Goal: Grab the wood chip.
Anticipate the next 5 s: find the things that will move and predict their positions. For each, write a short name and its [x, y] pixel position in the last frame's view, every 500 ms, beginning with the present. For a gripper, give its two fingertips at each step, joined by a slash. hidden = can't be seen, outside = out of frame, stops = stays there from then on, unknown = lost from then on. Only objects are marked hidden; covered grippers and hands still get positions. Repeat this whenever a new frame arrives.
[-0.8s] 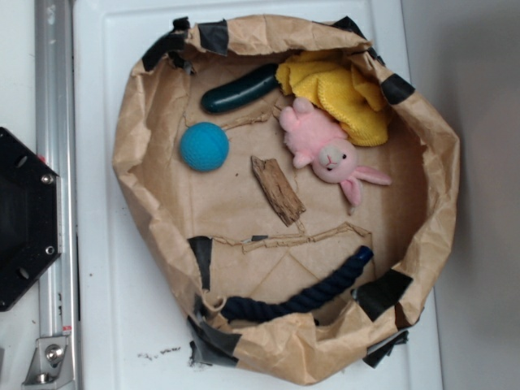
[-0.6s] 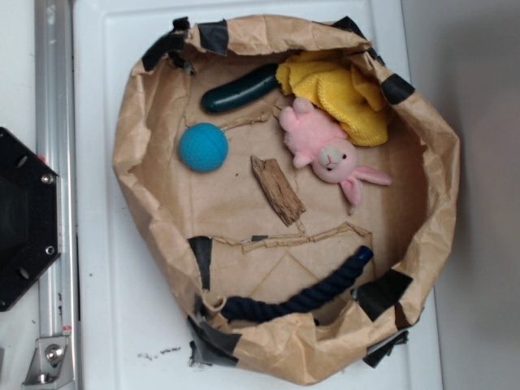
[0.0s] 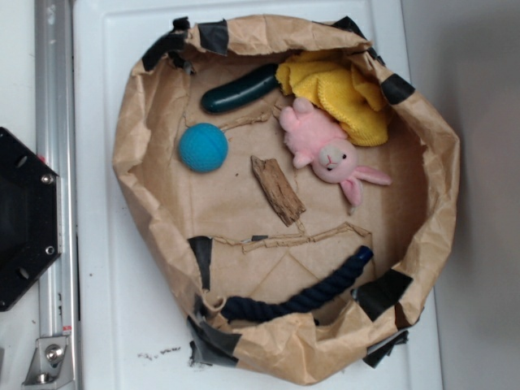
brown wood chip: [277, 190] [277, 190] [277, 190] hidden hidden hidden [293, 184] [293, 184] [293, 184] [302, 201] [312, 208]
black robot gripper: outside [253, 237]/[258, 102] [257, 224]/[279, 118] [254, 225]/[288, 136] [263, 211]/[285, 158] [264, 215]/[290, 153] [258, 236]/[299, 130] [254, 229]/[288, 133] [242, 240]/[274, 143] [248, 246]/[280, 153] [261, 247]/[295, 154]

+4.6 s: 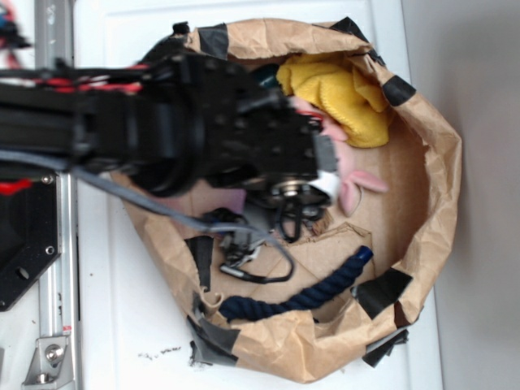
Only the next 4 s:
brown wood chip: [305, 206] [313, 209] [321, 212] [327, 214] hidden hidden hidden hidden [241, 175]
pink plush bunny: [326, 151] hidden hidden hidden [341, 156] hidden hidden hidden [245, 146]
black robot gripper: [252, 246]/[284, 154] [263, 247]/[298, 154] [275, 247]/[311, 154] [284, 249]/[321, 156] [283, 258]/[320, 169] [279, 264]/[318, 180] [274, 266]/[315, 185] [273, 258]/[314, 174] [274, 248]/[317, 158]

